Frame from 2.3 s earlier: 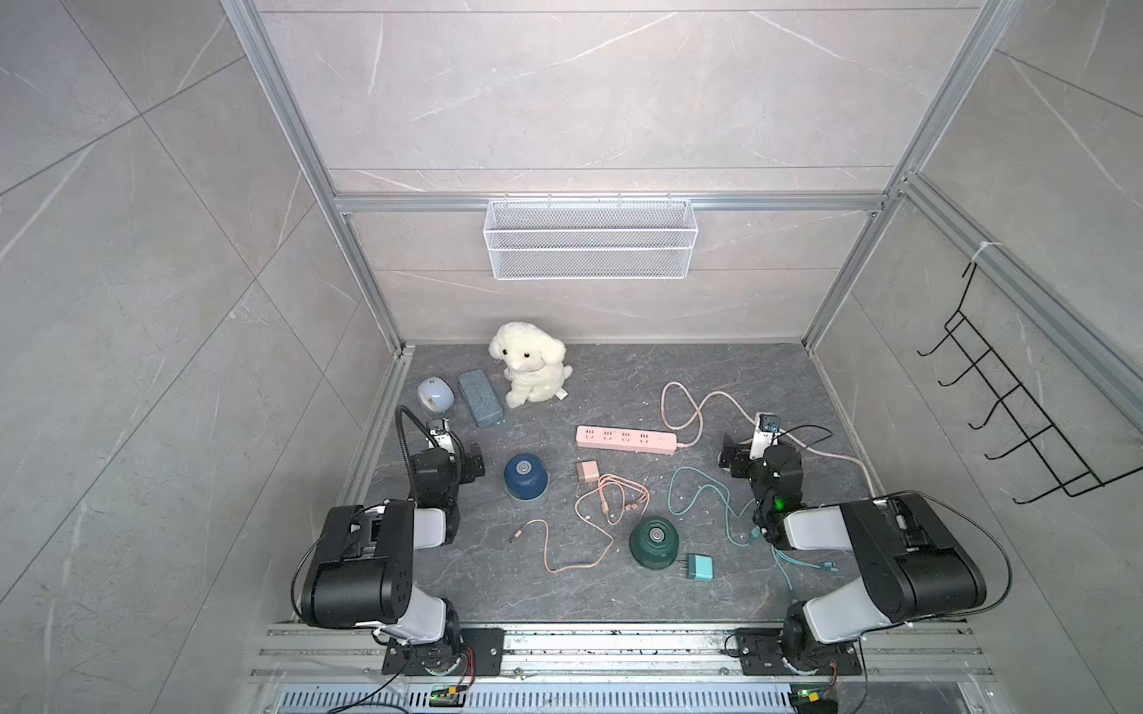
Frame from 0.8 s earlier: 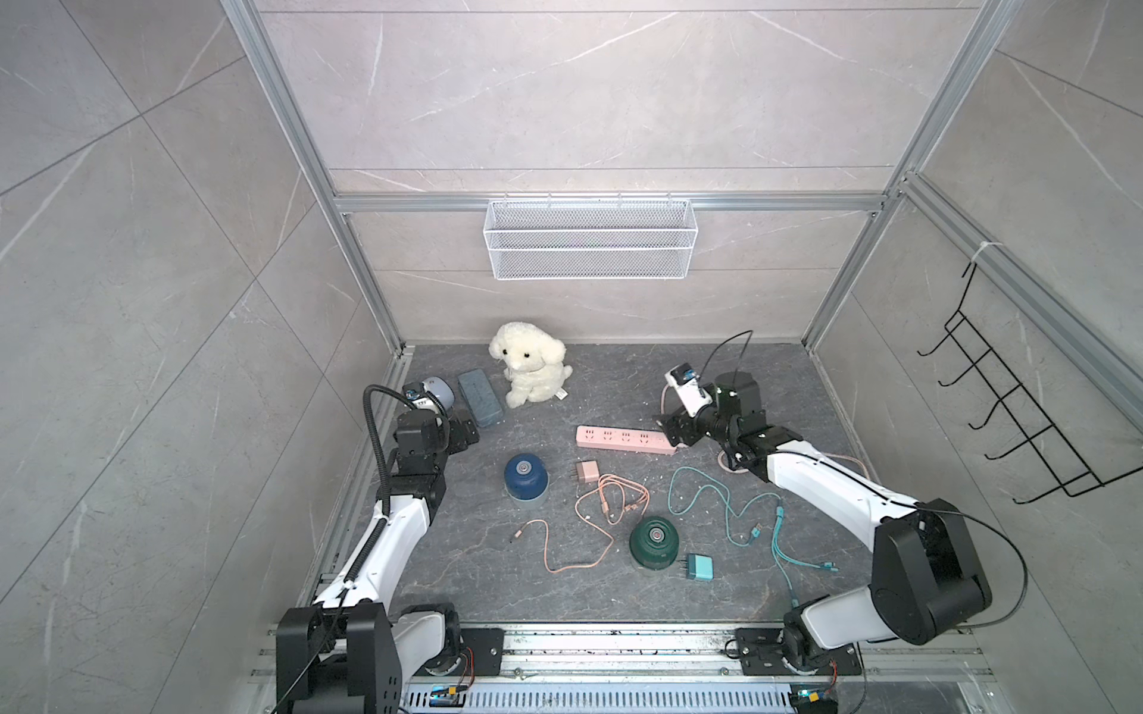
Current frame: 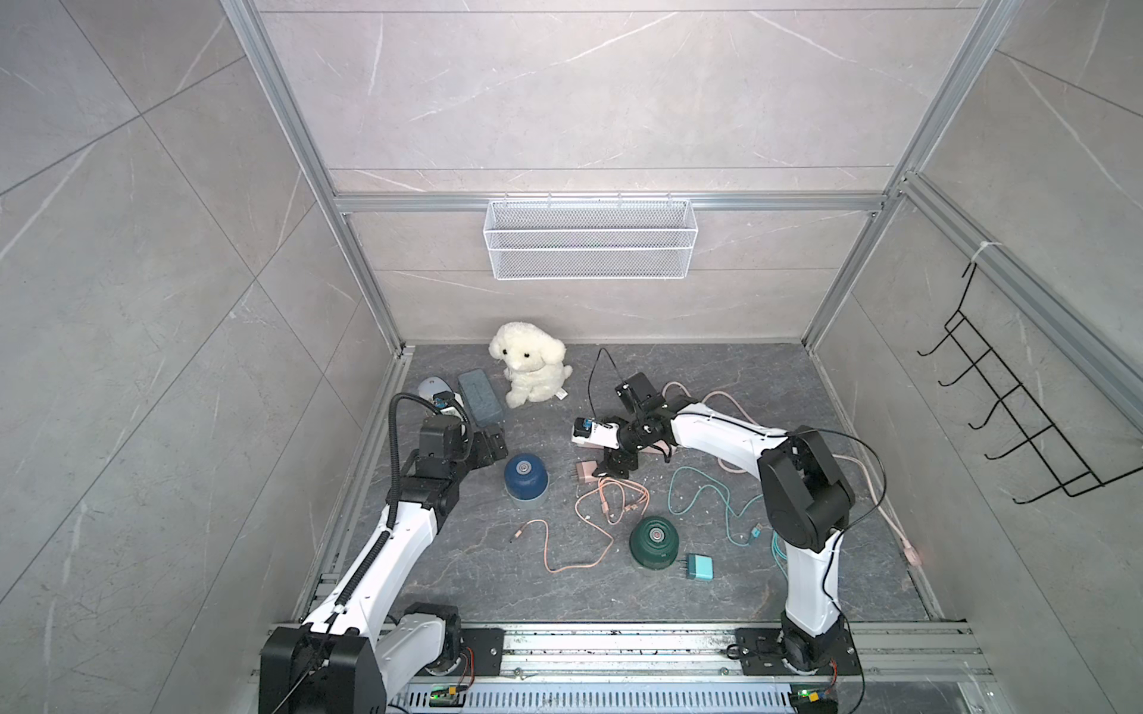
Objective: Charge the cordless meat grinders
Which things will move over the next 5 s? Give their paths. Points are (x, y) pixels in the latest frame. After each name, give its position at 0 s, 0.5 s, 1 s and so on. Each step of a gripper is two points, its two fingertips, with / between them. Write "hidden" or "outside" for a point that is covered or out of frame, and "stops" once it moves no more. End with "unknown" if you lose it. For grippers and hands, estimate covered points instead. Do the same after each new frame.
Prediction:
pink USB charger: (588, 471) (588, 471) (591, 461) (594, 447) (598, 434) (595, 429) (591, 423) (590, 410) (593, 398) stops
robot's left gripper: (458, 441)/(500, 428) (459, 444)/(501, 431) (463, 444)/(505, 431) (509, 421)/(541, 413) (568, 435)/(590, 430) (579, 435)/(590, 432) (582, 433)/(590, 430) (584, 410)/(591, 410) (587, 402)/(593, 402) (587, 399)/(593, 399) (591, 394)/(596, 394)
robot's right gripper: (594, 475)/(594, 444) (587, 482)/(586, 460) (587, 479)/(586, 464) (585, 449)/(584, 430) (588, 444)/(587, 425) (587, 441)/(586, 422) (597, 435)/(599, 408) (605, 404)/(611, 391) (599, 381)/(594, 379) (602, 393)/(595, 391) (600, 393)/(597, 393)

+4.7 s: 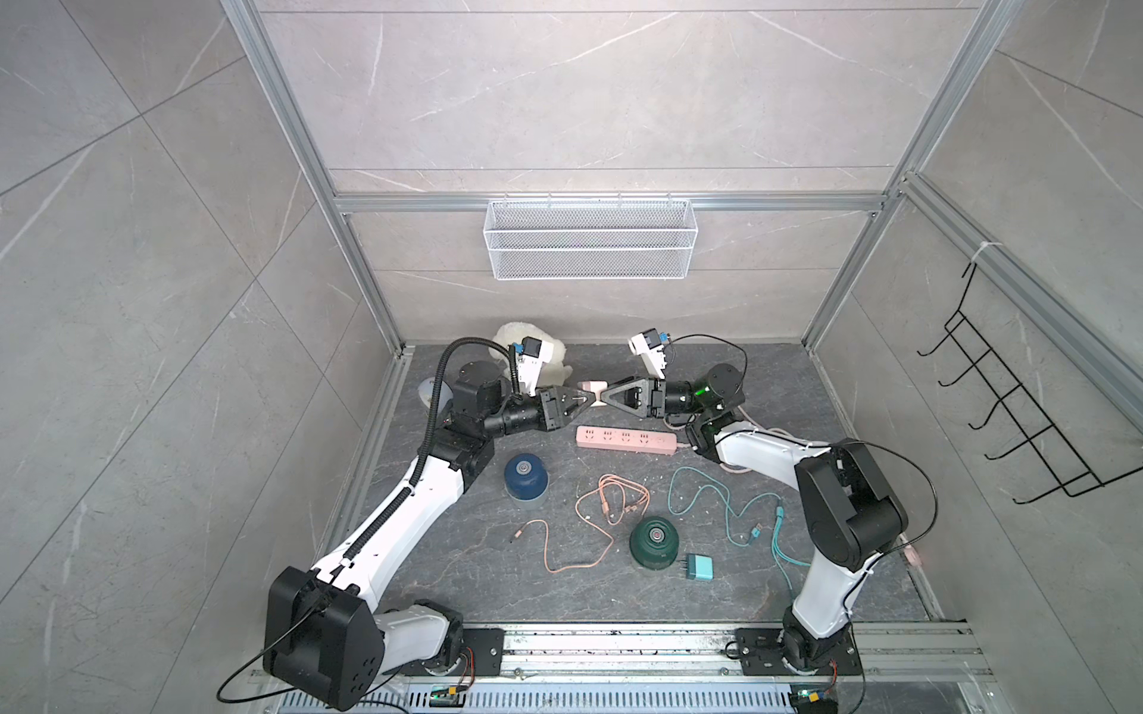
pink USB charger: (593, 393) (597, 386) (599, 379) (602, 406) (591, 419) stops
robot's left gripper: (588, 397)/(594, 397) (591, 394)/(598, 395) (550, 400)/(576, 392) (500, 419)/(533, 406) (483, 428)/(515, 412) (484, 433)/(516, 416) stops
robot's right gripper: (601, 397)/(595, 394) (601, 393)/(597, 392) (610, 378)/(613, 373) (602, 414)/(605, 405) (590, 424)/(591, 415) stops

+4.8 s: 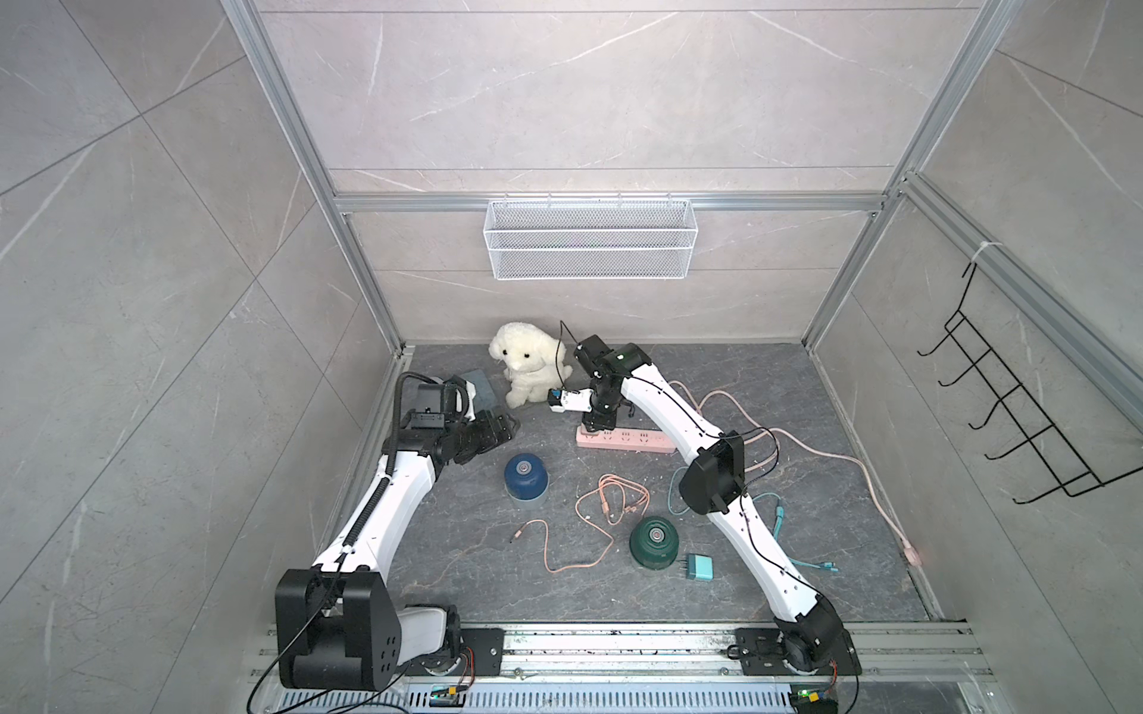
robot's left gripper: (486, 440)/(518, 424) (486, 439)/(517, 422) (485, 441)/(517, 424) (485, 445)/(517, 428) (478, 454)/(511, 437) (465, 501)/(497, 482) (482, 539)/(513, 524) (500, 538)/(522, 532) (514, 537)/(522, 535) (527, 534)/(531, 534) (582, 477)/(586, 478)
robot's right gripper: (591, 432)/(592, 423) (590, 431)/(591, 422) (588, 439)/(589, 430) (590, 449)/(590, 439) (593, 460)/(596, 430) (590, 448)/(610, 410) (592, 455)/(623, 425) (599, 460)/(634, 439) (596, 463)/(632, 446) (595, 463)/(630, 450) (604, 453)/(631, 448)

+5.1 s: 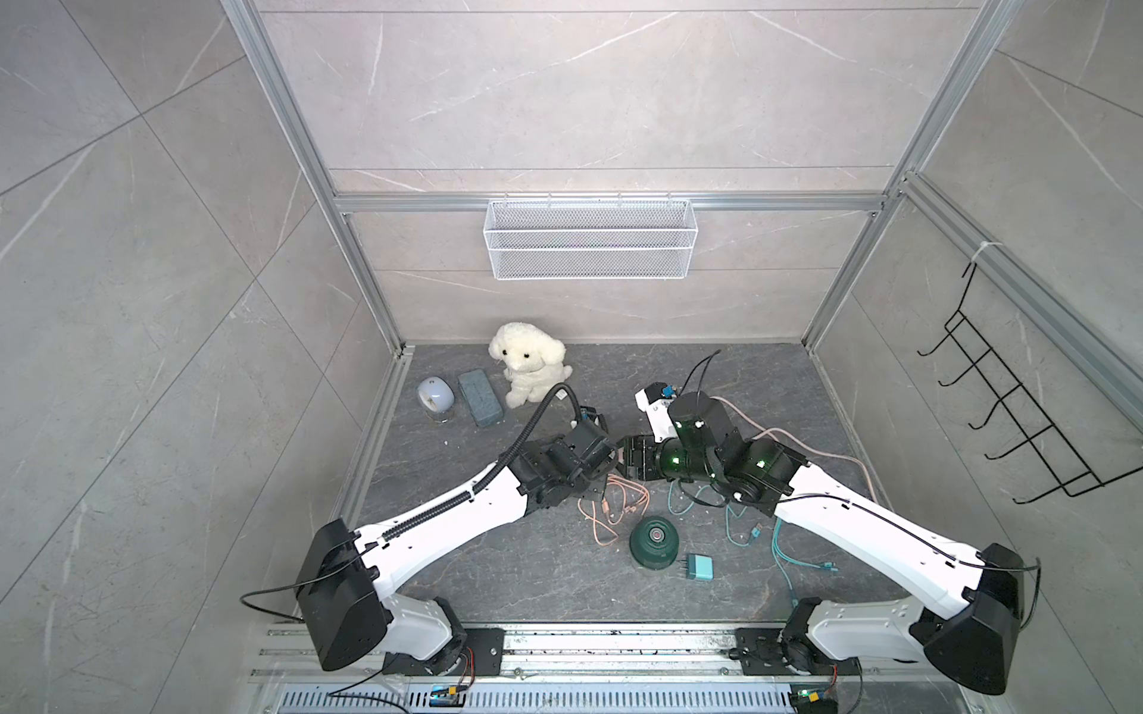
robot's left gripper: (586, 471)/(590, 472) (588, 470)/(592, 471) (579, 471)/(583, 472) (567, 450)/(571, 450) (568, 448)/(572, 447) (575, 446)/(578, 445) (588, 449)/(590, 449) (595, 455)/(598, 455) (598, 461)/(600, 462) stops
robot's right gripper: (605, 454)/(630, 452) (590, 446)/(605, 450) (577, 444)/(592, 450) (586, 452)/(604, 456) (580, 439)/(597, 439) (591, 438)/(607, 434) (609, 433)/(623, 426) (599, 441)/(603, 437) (599, 444)/(600, 442) stops

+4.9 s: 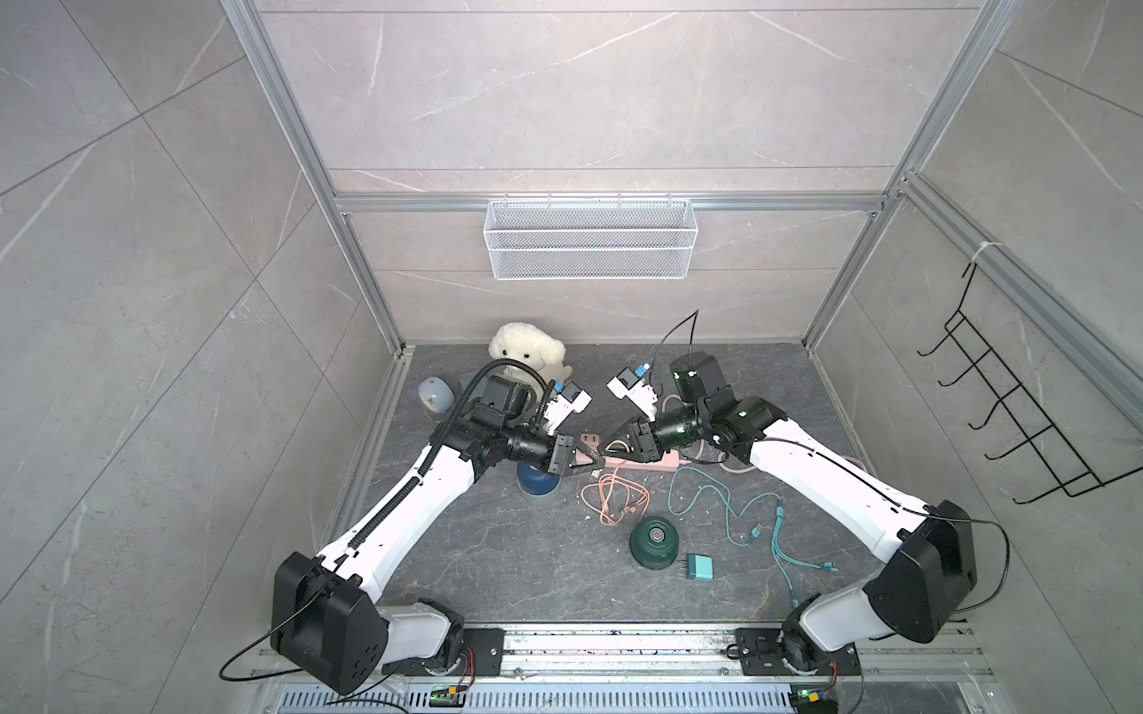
robot's left gripper: (601, 464)/(603, 464) (601, 465)/(603, 466) (582, 458)/(595, 462) (587, 448)/(600, 453) (603, 435)/(610, 440) (608, 443)/(609, 443) (611, 452)/(612, 452) (610, 464)/(610, 465) (610, 464)/(610, 465) (610, 464)/(610, 465) (598, 448)/(607, 459)
robot's right gripper: (599, 451)/(601, 447) (601, 452)/(601, 452) (614, 441)/(615, 441) (619, 425)/(620, 425) (617, 420)/(618, 420) (615, 419)/(617, 419) (613, 443)/(620, 438) stops

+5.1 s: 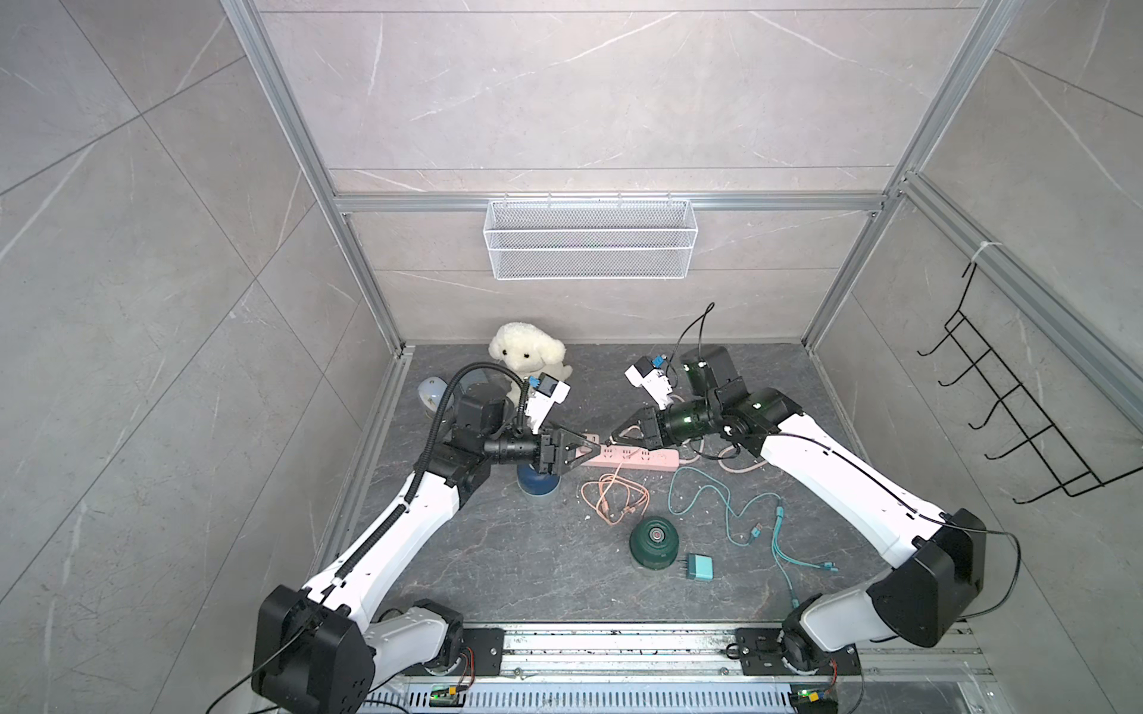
robot's left gripper: (584, 439)/(597, 449) (511, 434)/(540, 435) (491, 452)/(523, 448) stops
robot's right gripper: (614, 436)/(615, 436) (593, 420)/(596, 419) (590, 430)/(592, 430) stops

